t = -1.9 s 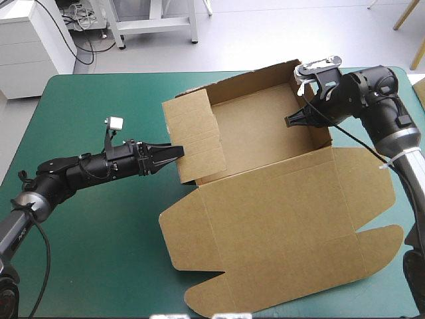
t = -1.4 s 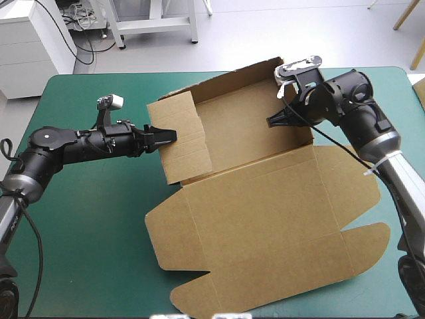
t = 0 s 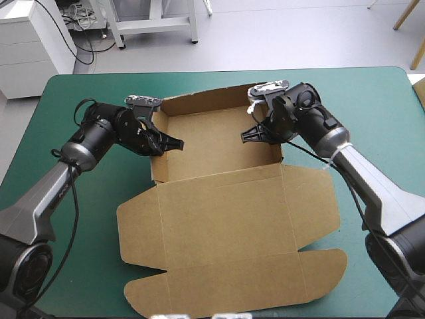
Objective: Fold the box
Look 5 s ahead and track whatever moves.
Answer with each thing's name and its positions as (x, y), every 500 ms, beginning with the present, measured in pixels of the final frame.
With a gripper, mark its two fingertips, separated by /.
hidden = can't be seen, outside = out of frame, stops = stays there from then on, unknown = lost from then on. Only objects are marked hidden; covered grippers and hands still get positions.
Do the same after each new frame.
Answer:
brown cardboard box: (228, 205) (221, 211) (221, 208) (222, 207) (222, 206) (222, 206) (222, 206) (222, 206) (228, 208) (269, 192) (330, 181)
left gripper: (160, 148)/(164, 150) (163, 151)/(167, 153) (164, 152)/(168, 154) (156, 143)/(172, 150) (149, 126)/(174, 135) (126, 88)/(146, 101) (109, 181)/(121, 207) (103, 228)/(113, 268) (99, 247)/(109, 295) stops
right gripper: (268, 142)/(272, 140) (265, 148)/(269, 146) (264, 148)/(268, 146) (261, 139)/(274, 136) (262, 125)/(283, 121) (261, 111)/(284, 106) (264, 125)/(287, 121) (261, 139)/(278, 136) (264, 143)/(270, 141) (306, 135)/(310, 134) (380, 139)/(384, 139)

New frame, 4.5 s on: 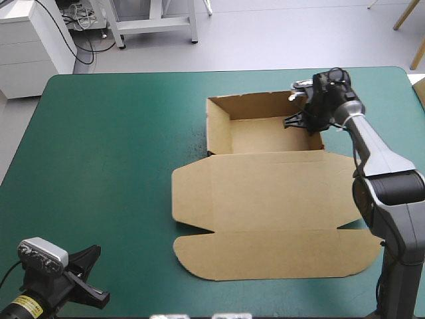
brown cardboard box: (272, 191) (335, 180) (371, 179) (377, 179) stops
right gripper: (309, 134)/(313, 134) (386, 139)/(390, 140) outside outside outside (393, 74)/(412, 62) (350, 129)/(366, 110) (334, 219)/(343, 197) (335, 265)/(349, 224) (333, 293)/(347, 244) (331, 292)/(346, 245)

